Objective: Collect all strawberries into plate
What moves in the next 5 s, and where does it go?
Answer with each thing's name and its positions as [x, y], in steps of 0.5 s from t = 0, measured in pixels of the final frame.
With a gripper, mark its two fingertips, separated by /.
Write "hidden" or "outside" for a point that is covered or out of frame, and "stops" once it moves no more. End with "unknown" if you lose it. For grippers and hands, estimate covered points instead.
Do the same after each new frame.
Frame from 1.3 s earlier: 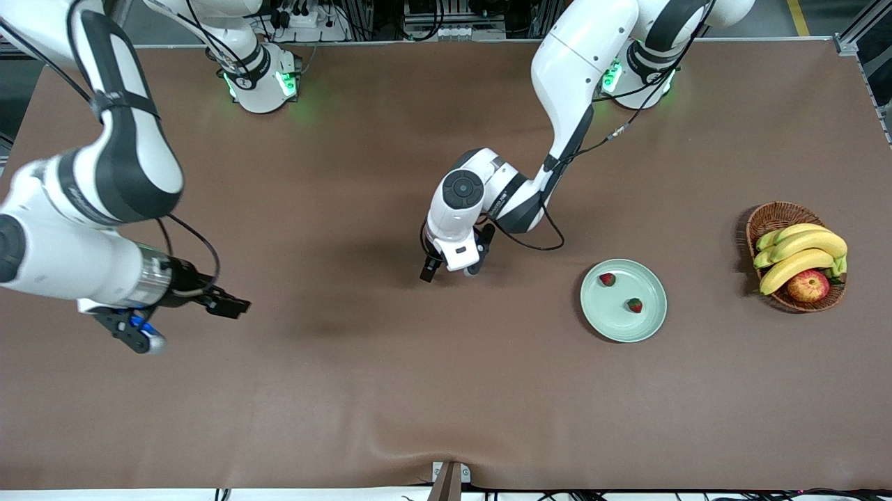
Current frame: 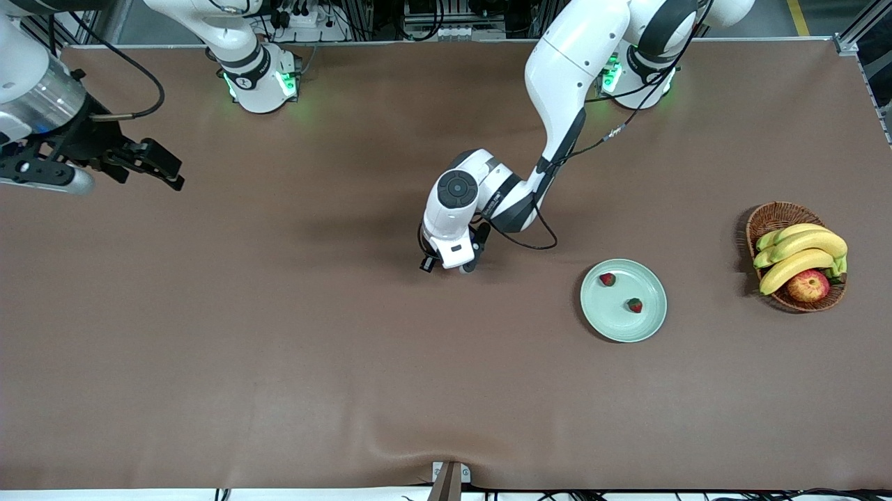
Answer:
robot's left gripper: [428, 264]/[433, 254] [448, 290]/[452, 279] [536, 312]/[541, 300] [598, 301]/[605, 291] [614, 304]/[622, 295] [600, 313]/[616, 297] [616, 302]/[648, 282] [659, 249]/[702, 236] [707, 187]/[759, 185] [743, 165]/[804, 169] [729, 166]/[791, 171]
robot's right gripper: [129, 179]/[180, 186] [107, 191]/[159, 198] [92, 198]/[144, 206] [82, 200]/[136, 207] [77, 199]/[133, 205] stops

